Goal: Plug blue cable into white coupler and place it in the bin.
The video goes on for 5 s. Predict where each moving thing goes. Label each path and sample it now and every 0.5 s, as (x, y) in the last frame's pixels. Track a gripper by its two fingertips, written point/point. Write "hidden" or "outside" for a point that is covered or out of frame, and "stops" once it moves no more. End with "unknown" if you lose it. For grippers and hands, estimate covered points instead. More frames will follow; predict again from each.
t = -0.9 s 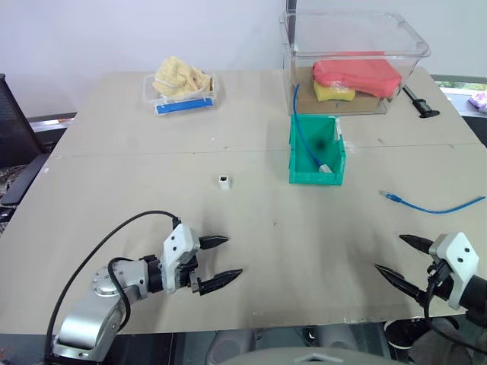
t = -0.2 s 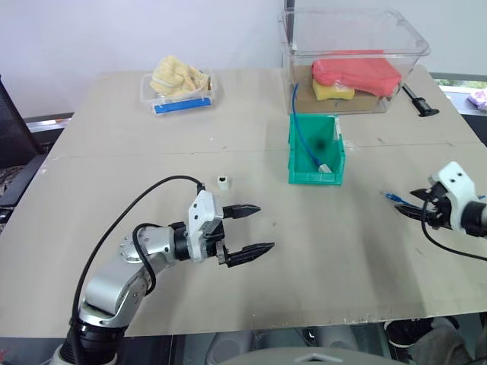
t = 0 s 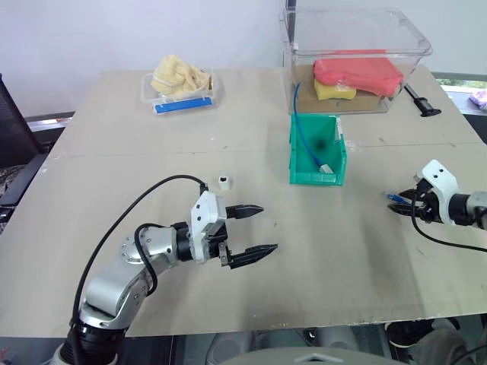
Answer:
blue ethernet cable: (432, 208) (396, 217) (350, 217) (341, 217) (339, 214) (349, 183) (358, 154) (354, 158) (354, 158) (356, 154) (360, 156)
left gripper: (264, 209)/(278, 246) (258, 208)/(273, 243) (255, 209)/(268, 243) (281, 201)/(289, 233) (292, 213)/(296, 224) (300, 192)/(302, 199) (306, 169)/(307, 177) (304, 171)/(305, 179) (303, 171)/(304, 179) (293, 166)/(300, 189) (264, 170)/(271, 191)
right gripper: (398, 194)/(387, 206) (353, 201)/(351, 208) (315, 203)/(311, 234) (352, 220)/(334, 256) (368, 221)/(340, 252) (340, 201)/(323, 217) (311, 179)/(307, 181) (309, 174)/(306, 175) (309, 171)/(306, 173) (306, 171)/(303, 173) (308, 175)/(306, 177)

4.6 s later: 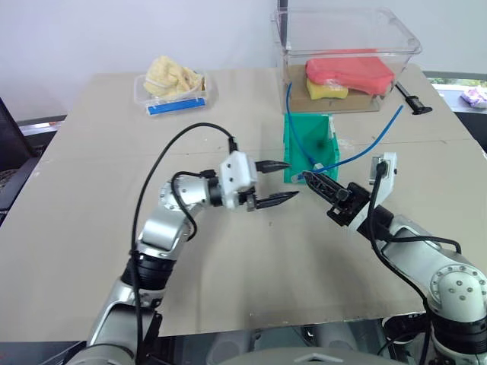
blue ethernet cable: (356, 153) (361, 156) (366, 160) (345, 153) (305, 141) (284, 142) (273, 148) (263, 151) (267, 124) (271, 90) (277, 83)
small white coupler: hidden hidden (215, 182) (239, 191) (275, 206) (282, 210) (283, 211) (283, 211) (297, 181) (314, 141) (321, 130)
left gripper: (291, 165)/(299, 192) (257, 171)/(264, 191) (224, 177)/(228, 190) (241, 190)/(244, 198) (277, 203)/(278, 214) (284, 207)/(285, 217) (284, 208)/(286, 218) (284, 208)/(286, 218) (298, 180)/(301, 187) (317, 143)/(320, 148) (325, 132)/(327, 137)
right gripper: (305, 171)/(303, 173) (309, 176)/(307, 178) (313, 180)/(310, 182) (307, 186)/(304, 189) (294, 193)/(292, 199) (285, 196)/(284, 203) (285, 199)/(284, 206) (282, 200)/(282, 206) (322, 198)/(308, 209) (372, 195)/(341, 212) (392, 191)/(353, 211)

